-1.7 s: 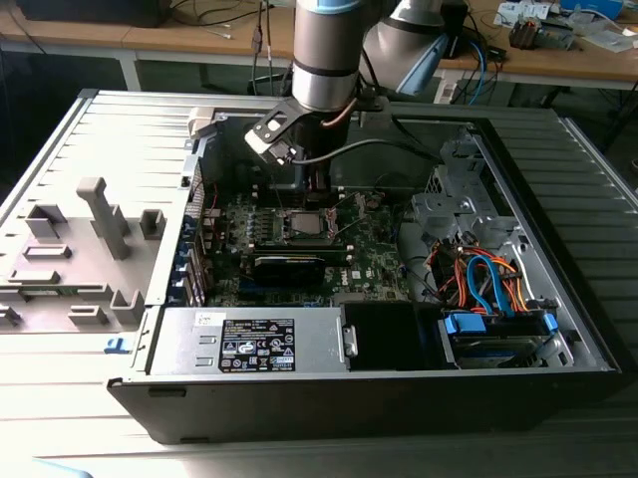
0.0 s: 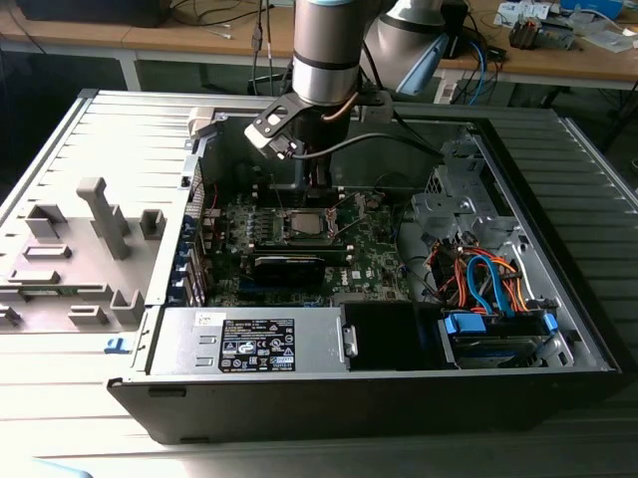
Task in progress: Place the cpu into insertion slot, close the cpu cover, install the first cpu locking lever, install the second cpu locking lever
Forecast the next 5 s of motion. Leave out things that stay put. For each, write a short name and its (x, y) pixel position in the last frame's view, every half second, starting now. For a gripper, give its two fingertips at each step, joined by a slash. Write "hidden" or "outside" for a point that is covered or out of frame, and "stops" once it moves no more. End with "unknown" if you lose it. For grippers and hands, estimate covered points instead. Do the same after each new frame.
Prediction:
gripper: (312, 205)/(312, 205) (312, 205)/(312, 205) (312, 204)/(312, 204) (312, 203)/(312, 202) (312, 203)/(312, 203) (313, 203)/(313, 203) (313, 203)/(313, 202) (316, 202)/(316, 202) (324, 202)/(324, 202) (334, 200)/(334, 200) (342, 199)/(342, 198)

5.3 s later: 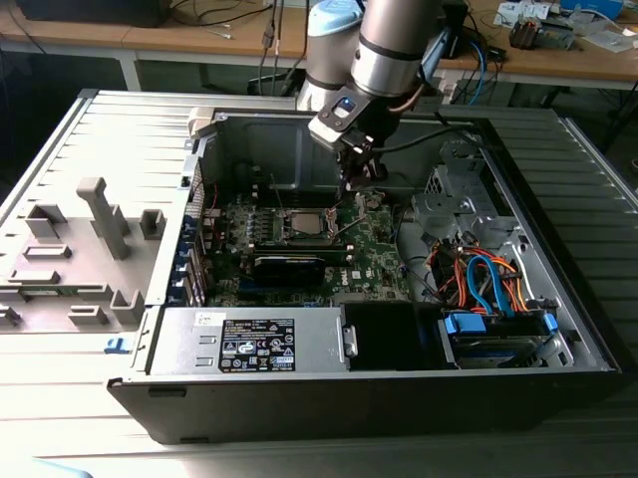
metal CPU socket cover: (347, 213) (347, 213) (347, 213) (347, 213) (347, 213) (347, 213) (346, 213) (342, 211) (338, 209) (334, 208) (330, 208)
gripper: (346, 198)/(346, 198) (355, 197)/(355, 197) (363, 197)/(363, 196) (376, 198)/(376, 198) (380, 203)/(380, 203) (377, 206)/(377, 206) (368, 206)/(368, 206) (360, 206)/(360, 206) (353, 207)/(353, 206) (347, 207)/(347, 207) (342, 207)/(342, 207)

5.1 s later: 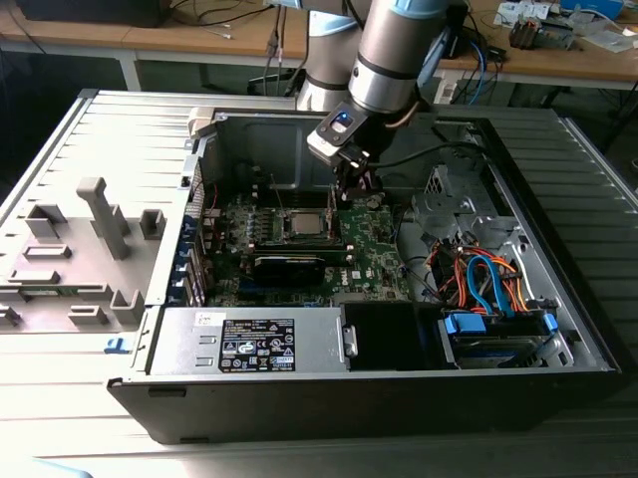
metal CPU socket cover: (329, 208) (315, 217) (309, 221) stops
gripper: (341, 207)/(341, 207) (328, 208)/(328, 208) (319, 211)/(319, 210) (310, 215)/(310, 214) (304, 218)/(304, 218) (301, 221)/(300, 221) (299, 223)/(299, 223) (298, 225)/(298, 224) (301, 222)/(301, 221) (304, 217)/(304, 217) (306, 215)/(306, 215)

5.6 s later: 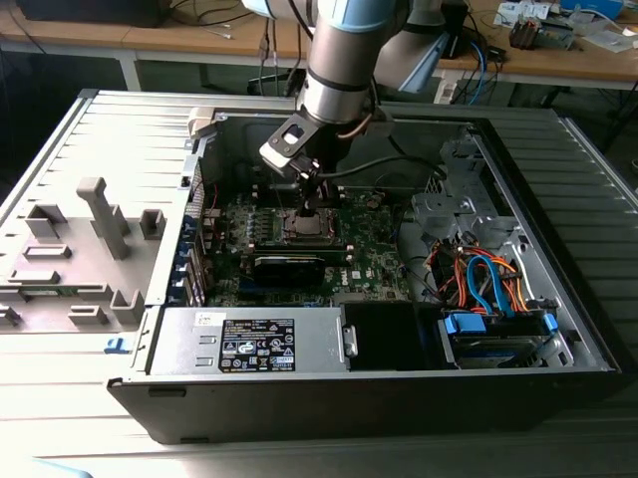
gripper: (308, 215)/(308, 215) (314, 216)/(314, 216) (312, 216)/(312, 216) (302, 220)/(302, 220) (295, 221)/(295, 221) (295, 224)/(295, 223) (296, 223)/(296, 223) (307, 215)/(307, 215) (307, 209)/(307, 209) stops

